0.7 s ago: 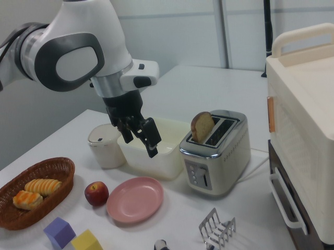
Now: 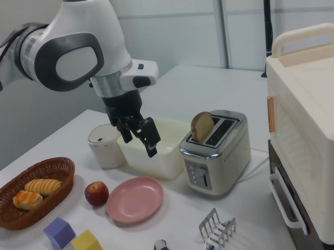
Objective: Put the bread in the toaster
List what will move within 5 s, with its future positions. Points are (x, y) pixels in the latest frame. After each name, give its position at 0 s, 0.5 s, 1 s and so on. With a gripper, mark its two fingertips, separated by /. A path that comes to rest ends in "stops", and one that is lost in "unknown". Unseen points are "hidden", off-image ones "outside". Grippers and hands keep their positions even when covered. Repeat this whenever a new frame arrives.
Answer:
gripper: (153, 154)/(131, 141) (157, 151)/(135, 139) (178, 137)/(155, 126) (191, 134)/(168, 126) (199, 124)/(176, 120) (202, 128)/(179, 124) (205, 127)/(183, 124) (206, 128)/(184, 125) (208, 125)/(185, 121) stops

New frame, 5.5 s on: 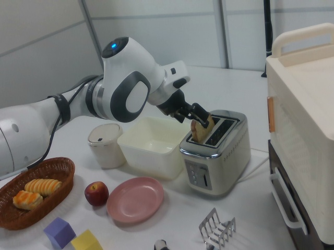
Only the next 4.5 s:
gripper: (207, 125)/(184, 121) (206, 127)/(184, 122) (206, 129)/(183, 124) (203, 130)/(181, 126) (199, 138)/(177, 132) (183, 136)/(161, 130) (173, 143)/(151, 137) (169, 145)/(147, 138) stops

